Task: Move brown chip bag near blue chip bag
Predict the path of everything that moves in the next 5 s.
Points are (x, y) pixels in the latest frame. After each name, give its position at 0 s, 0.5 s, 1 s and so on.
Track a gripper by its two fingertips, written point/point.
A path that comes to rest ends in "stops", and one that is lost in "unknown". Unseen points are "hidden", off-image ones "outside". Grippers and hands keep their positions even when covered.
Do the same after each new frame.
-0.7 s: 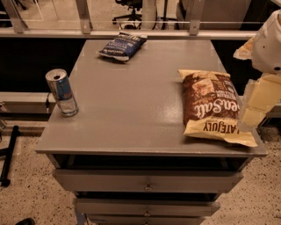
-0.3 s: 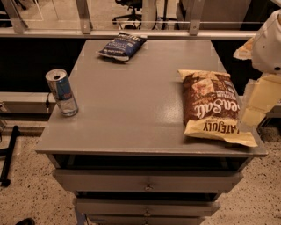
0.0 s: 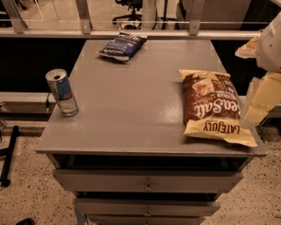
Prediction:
brown chip bag: (213, 107) (213, 107) (213, 107) (213, 107) (212, 105) (211, 101) (216, 92) (220, 80) (216, 69) (211, 56) (193, 50)
robot gripper: (245, 125)/(237, 54) (236, 120)/(241, 56) (226, 119)/(237, 65) (216, 119)/(229, 77) (211, 117)/(222, 87) (209, 112)/(215, 96) (216, 96)/(218, 89) (220, 79)/(221, 74) (215, 65)/(216, 61) (210, 52)/(210, 48) (192, 46)/(193, 42)

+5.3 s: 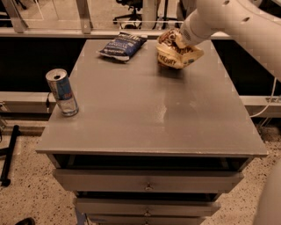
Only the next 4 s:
brown chip bag: (177, 49) (163, 49) (151, 48) (143, 48) (140, 49) (138, 49) stops
blue chip bag: (123, 47) (122, 47) (118, 47) (115, 47) (113, 47) stops
robot gripper: (177, 44)/(177, 41) (162, 45)/(163, 42) (151, 45)/(151, 41) (142, 45)/(144, 40) (138, 47)/(142, 39) (134, 49)/(140, 38) (133, 51)/(141, 36) (134, 53)/(144, 33) (154, 49)/(159, 33)

